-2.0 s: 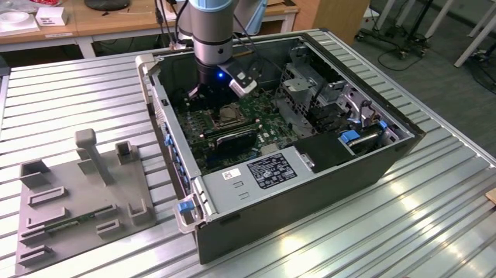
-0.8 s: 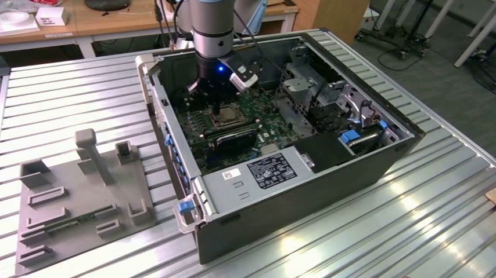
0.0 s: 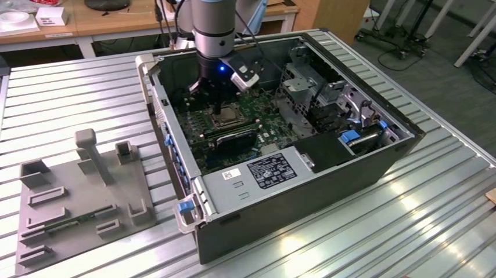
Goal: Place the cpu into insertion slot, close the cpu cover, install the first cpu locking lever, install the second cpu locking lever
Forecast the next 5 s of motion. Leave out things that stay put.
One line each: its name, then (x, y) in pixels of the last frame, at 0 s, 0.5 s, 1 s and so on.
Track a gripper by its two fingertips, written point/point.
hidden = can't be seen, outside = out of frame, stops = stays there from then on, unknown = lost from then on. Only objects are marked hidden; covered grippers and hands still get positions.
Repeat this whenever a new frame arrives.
gripper: (218, 115)/(218, 115) (221, 114)/(221, 115) (225, 114)/(224, 114) (227, 113)/(226, 113) (228, 113)/(228, 113) (228, 112)/(228, 112) (228, 112)/(228, 112) (228, 111)/(228, 111) (228, 109)/(228, 109) (228, 106)/(228, 106) (228, 104)/(228, 104)

